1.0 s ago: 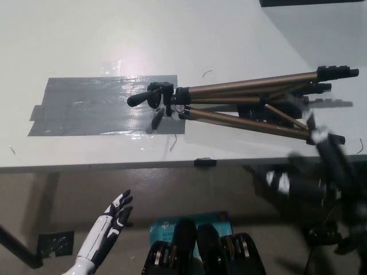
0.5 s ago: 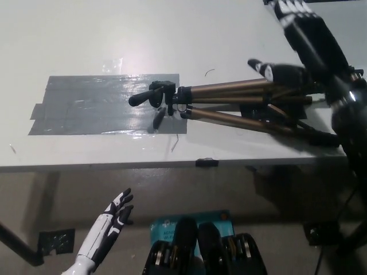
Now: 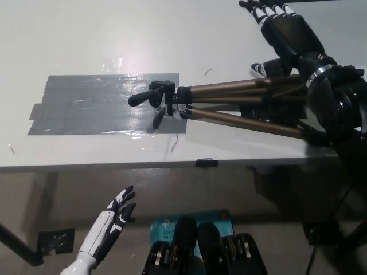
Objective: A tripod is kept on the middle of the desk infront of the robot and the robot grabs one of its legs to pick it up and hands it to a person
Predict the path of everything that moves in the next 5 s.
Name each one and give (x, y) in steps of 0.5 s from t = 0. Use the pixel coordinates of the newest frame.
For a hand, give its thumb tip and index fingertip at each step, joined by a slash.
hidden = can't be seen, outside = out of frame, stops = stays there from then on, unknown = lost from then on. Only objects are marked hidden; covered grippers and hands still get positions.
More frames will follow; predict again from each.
bronze and black tripod: (248, 102) (248, 102) (248, 102) (248, 102) (248, 102) (247, 97) (240, 77) (221, 22) (211, 16) (210, 23) (201, 7)
left robot hand: (135, 204)/(132, 186) (136, 201)/(133, 183) (137, 197)/(134, 178) (139, 193)/(136, 172) (136, 195)/(135, 175) (135, 195)/(136, 174) (137, 186)/(138, 166) (140, 183)/(141, 162) (143, 194)/(145, 170) (144, 197)/(145, 172) (146, 196)/(147, 172)
right robot hand: (252, 66)/(240, 3) (255, 87)/(234, 21) (263, 92)/(244, 30) (262, 94)/(242, 38) (263, 94)/(247, 65) (261, 86)/(247, 58) (247, 53)/(241, 25) (244, 8)/(235, 0) (234, 3)/(224, 0) (221, 9)/(211, 0) (220, 3)/(206, 0)

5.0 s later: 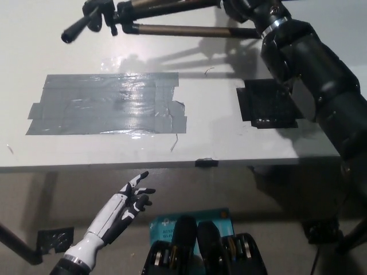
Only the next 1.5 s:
right robot hand: (220, 3)/(206, 0) (213, 41)/(209, 0) (227, 62)/(231, 0) (261, 154)/(280, 92)

